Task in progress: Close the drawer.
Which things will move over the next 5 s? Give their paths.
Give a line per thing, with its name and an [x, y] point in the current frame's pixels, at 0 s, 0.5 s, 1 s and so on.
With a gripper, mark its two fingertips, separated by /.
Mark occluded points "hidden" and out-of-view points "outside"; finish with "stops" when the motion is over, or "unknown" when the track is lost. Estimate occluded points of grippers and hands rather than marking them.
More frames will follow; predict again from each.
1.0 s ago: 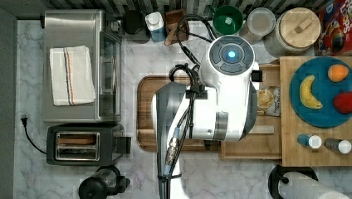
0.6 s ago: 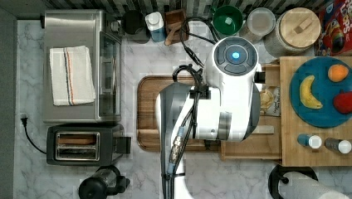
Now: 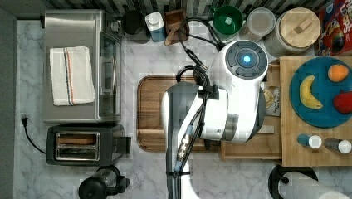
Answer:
wooden drawer with black handle: [251, 112] [251, 112] [251, 112] [251, 112] [251, 112] [251, 112] [251, 112] [265, 112] [279, 112] [300, 112] [309, 112]
gripper: [216, 96]/[204, 86] [207, 97]/[183, 87] [187, 103]/[177, 102] [185, 107]/[181, 107] [185, 106]/[180, 106] [189, 107]/[185, 107] [204, 107]/[200, 107] [218, 107]/[214, 108] [232, 105]/[228, 106] [257, 106]/[252, 107] [266, 104]/[262, 105]

